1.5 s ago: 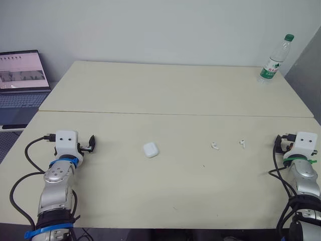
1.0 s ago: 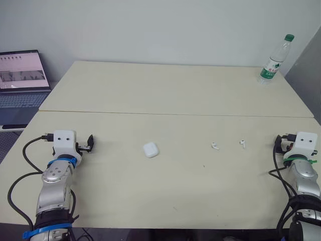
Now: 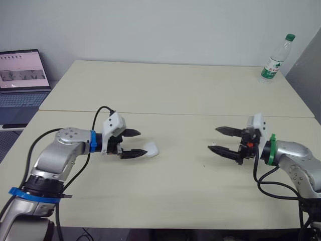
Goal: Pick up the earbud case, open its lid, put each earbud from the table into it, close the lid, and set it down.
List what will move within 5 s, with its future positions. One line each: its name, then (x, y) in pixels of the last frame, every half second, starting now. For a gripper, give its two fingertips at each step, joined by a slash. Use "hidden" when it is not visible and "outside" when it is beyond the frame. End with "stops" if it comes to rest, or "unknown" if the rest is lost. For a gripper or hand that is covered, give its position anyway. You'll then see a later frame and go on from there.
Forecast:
white earbud case: (151, 150) (150, 149) (150, 149) (162, 114) (169, 115) (170, 114) (171, 116) (170, 119) (170, 121) (165, 122) (164, 122)
left gripper: (147, 152)/(141, 134) (151, 154)/(145, 138) (155, 157)/(149, 143) (167, 123)/(164, 104) (168, 125)/(171, 104) (170, 125)/(172, 104) (169, 125)/(171, 106) (166, 126)/(168, 108) (164, 126)/(166, 111) (163, 130)/(165, 116) (164, 130)/(164, 117)
right gripper: (208, 147)/(215, 129) (202, 153)/(208, 133) (197, 159)/(201, 137) (182, 136)/(191, 124) (159, 126)/(169, 115) (160, 122)/(169, 115) (162, 122)/(170, 115) (163, 124)/(171, 117) (165, 127)/(172, 118) (161, 128)/(168, 119) (160, 128)/(167, 119)

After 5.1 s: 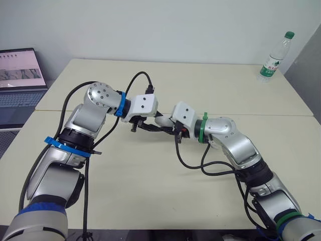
white earbud case: (164, 122) (164, 123) (165, 123) (167, 123) (170, 120) (174, 120) (176, 120) (160, 109) (150, 106) stops
left gripper: (164, 130)/(164, 117) (163, 129)/(164, 117) (163, 128)/(164, 118) (165, 126)/(165, 118) (172, 124)/(168, 118) (177, 125)/(172, 119) (178, 127)/(174, 121) (164, 115)/(158, 111) (155, 111)/(148, 108) stops
right gripper: (160, 128)/(168, 119) (160, 129)/(168, 120) (160, 129)/(168, 120) (166, 128)/(174, 115) (182, 123)/(190, 102) (182, 119)/(190, 97) (181, 111)/(190, 90) (202, 134)/(212, 119) (214, 144)/(226, 131) (210, 150)/(222, 137) (208, 147)/(213, 141)

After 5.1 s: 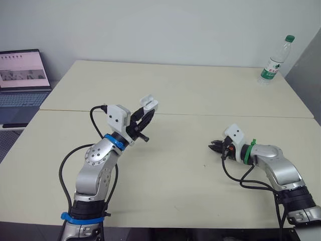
white earbud case: (149, 104) (151, 103) (152, 101) (153, 101) (153, 101) (153, 101) (153, 101) (154, 102) (159, 94) (160, 92) (160, 92)
white earbud: hidden hidden hidden hidden (300, 175) (300, 175) (274, 167) (195, 109) (164, 87) (161, 87) (160, 90)
left gripper: (155, 109)/(147, 106) (157, 108)/(148, 105) (158, 106)/(150, 104) (159, 106)/(150, 103) (159, 106)/(150, 104) (159, 106)/(150, 104) (159, 107)/(150, 104) (160, 107)/(152, 104) (166, 100)/(157, 97) stops
right gripper: (208, 146)/(211, 142) (246, 159)/(248, 154) (285, 172)/(285, 166) (293, 176)/(291, 164) (296, 179)/(294, 166) (298, 179)/(296, 170) (273, 170)/(272, 165) (192, 112)/(194, 107) (160, 88)/(164, 84) (157, 88)/(162, 84) (156, 90)/(161, 86)

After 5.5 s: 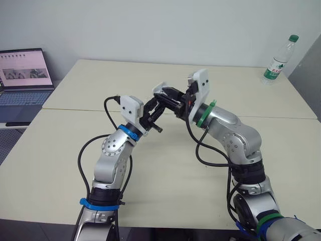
white earbud case: (160, 92) (161, 94) (160, 100) (160, 102) (161, 102) (162, 102) (162, 102) (164, 102) stops
white earbud: hidden (161, 96) (159, 103) (159, 105) (159, 105) (160, 105) (161, 104) (162, 104) stops
white earbud: hidden hidden (245, 144) hidden hidden hidden (272, 161) (284, 167) (297, 173) (299, 174) (299, 174)
left gripper: (168, 99)/(158, 95) (168, 99)/(159, 96) (166, 106)/(157, 103) (166, 108)/(157, 105) (166, 108)/(158, 105) (167, 107)/(158, 104) (168, 107)/(159, 104) (169, 107)/(160, 104) stops
right gripper: (153, 94)/(162, 88) (165, 89)/(174, 82) (233, 120)/(241, 113) (240, 142)/(248, 136) (250, 149)/(255, 143) (259, 157)/(262, 151) (270, 164)/(270, 157) (282, 171)/(280, 162) (294, 178)/(290, 167) (298, 180)/(293, 168) (299, 179)/(296, 170)

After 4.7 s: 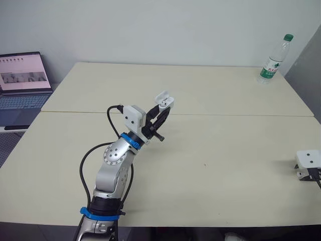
white earbud case: (165, 101) (165, 101) (168, 102) (172, 104) (175, 105) (176, 106) (176, 106) (178, 109) (179, 112) (180, 115) (181, 138)
white earbud: (164, 104) (164, 103) (166, 105) (169, 106) (172, 107) (173, 107) (174, 107) hidden hidden hidden hidden
white earbud: (299, 174) (299, 174) (260, 148) (222, 122) (183, 95) (181, 99) (180, 104) hidden hidden hidden hidden
left gripper: (171, 106)/(162, 103) (171, 106)/(162, 103) (174, 108)/(165, 104) (177, 110)/(169, 106) (180, 112)/(172, 107) (180, 112)/(173, 108) (181, 112)/(173, 108) (182, 114)/(174, 110) (183, 117)/(176, 112) (183, 119)/(177, 115) (184, 139)/(179, 139)
right gripper: (299, 180)/(294, 168) (298, 178)/(296, 172) (258, 151)/(258, 145) (219, 124)/(221, 119) (179, 97)/(183, 93) (179, 100)/(185, 94) (180, 102)/(187, 95) (183, 105)/(188, 99) (186, 108)/(189, 103) (189, 112)/(190, 108) (201, 139)/(202, 121)

